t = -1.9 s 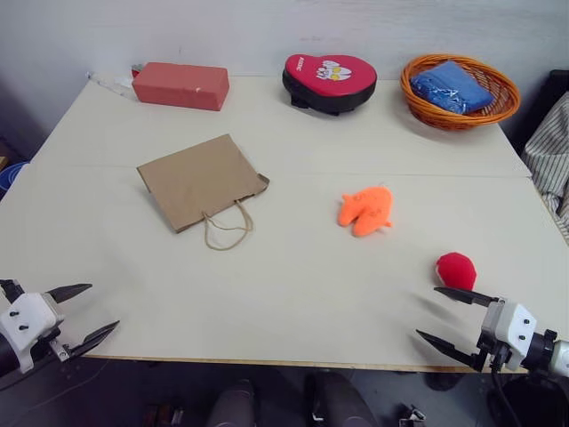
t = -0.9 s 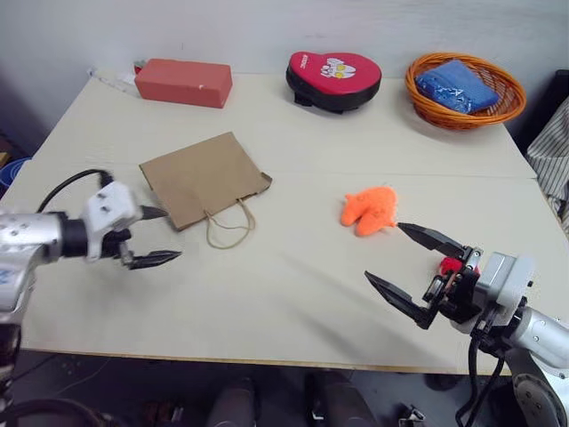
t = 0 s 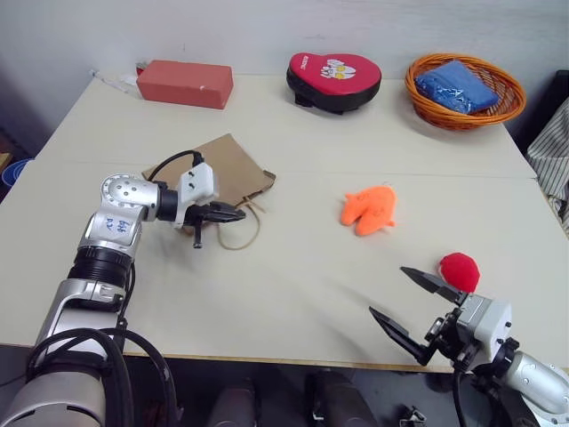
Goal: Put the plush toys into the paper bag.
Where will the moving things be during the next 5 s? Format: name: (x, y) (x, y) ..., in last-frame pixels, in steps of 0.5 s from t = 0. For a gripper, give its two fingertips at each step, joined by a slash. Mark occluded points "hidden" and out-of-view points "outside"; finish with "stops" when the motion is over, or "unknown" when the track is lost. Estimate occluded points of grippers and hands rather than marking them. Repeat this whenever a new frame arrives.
brown paper bag: (207, 183) (260, 225) (259, 228) (254, 225) (245, 221) (235, 217) (229, 211) (235, 216) (242, 220) stops
orange plush toy: (366, 210) (366, 210) (366, 210) (365, 206) (359, 205) (353, 204) (351, 203) (357, 204) (363, 206) stops
red plush toy: (456, 272) (456, 272) (456, 272) (453, 270) (448, 266) (442, 263) (440, 262) (446, 265) (453, 268) stops
left gripper: (244, 213)/(246, 216) (317, 211)/(316, 215) (310, 219)/(310, 223) (306, 201)/(306, 206) (291, 182)/(291, 186) (277, 162)/(276, 166) (262, 137)/(262, 142) (261, 148)/(261, 153) (260, 159)/(259, 164) (261, 165)/(260, 170) (264, 167)/(264, 171)
right gripper: (400, 268)/(369, 307) (351, 266)/(348, 272) (287, 238)/(285, 242) (264, 239)/(262, 244) (253, 234)/(252, 239) (243, 230)/(241, 234) (247, 225)/(244, 231) (302, 217)/(290, 235) (356, 210)/(336, 239) (391, 207)/(363, 235) (379, 194)/(363, 209)

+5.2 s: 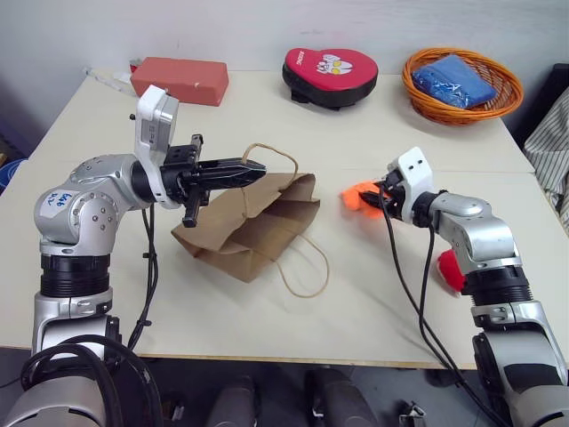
orange plush toy: (365, 199) (328, 212) (286, 226) (261, 229) (260, 230) (264, 231) (263, 234) (260, 235) (260, 235) (260, 234) (261, 231)
red plush toy: (455, 270) hidden hidden (452, 268) (454, 269) (460, 272) (462, 273) (439, 257) (331, 216) (270, 220) (263, 230)
left gripper: (266, 167)/(266, 172) (268, 166)/(267, 170) (269, 166)/(269, 170) (271, 166)/(271, 171) (269, 167)/(269, 172) (267, 169)/(266, 173) (269, 169)/(268, 173) (271, 168)/(271, 172) (273, 165)/(273, 170) stops
right gripper: (366, 186)/(358, 194) (330, 197)/(324, 203) (284, 209)/(280, 216) (258, 209)/(253, 217) (318, 210)/(307, 225) (421, 231)/(403, 250) (462, 253)/(432, 275) (433, 247)/(419, 261) (322, 213)/(315, 225) (266, 206)/(256, 226) (273, 211)/(259, 240)

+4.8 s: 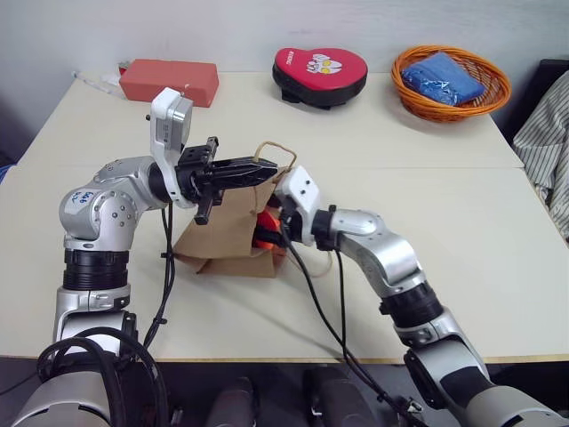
brown paper bag: (237, 228) (239, 228) (240, 228) (253, 218) (264, 206) (252, 201) (256, 198) (258, 198) (258, 198) (259, 199) (264, 207)
orange plush toy: (261, 230) (260, 231) (260, 231) (271, 223) (278, 206) (266, 198) (269, 198) (270, 198) (269, 198) (266, 196) hidden
red plush toy: (264, 227) (261, 235) (258, 244) (269, 236) (269, 219) (248, 212) (249, 212) (250, 212) (249, 212) (246, 209) hidden
left gripper: (278, 165)/(277, 170) (277, 167)/(276, 171) (276, 168)/(275, 173) (275, 161)/(274, 165) (262, 136)/(262, 141) (245, 139)/(247, 145) (207, 159)/(217, 176) (162, 194)/(189, 222) (215, 199)/(253, 227) (229, 199)/(257, 218) (237, 211)/(244, 217)
right gripper: (265, 196)/(249, 231) (284, 234)/(275, 253) (304, 271)/(301, 274) (324, 211)/(322, 213) (331, 157)/(329, 159) (326, 166)/(323, 170) (337, 183)/(332, 193) (314, 216)/(310, 230) (271, 220)/(271, 226) (256, 221)/(256, 224) (293, 233)/(292, 236)

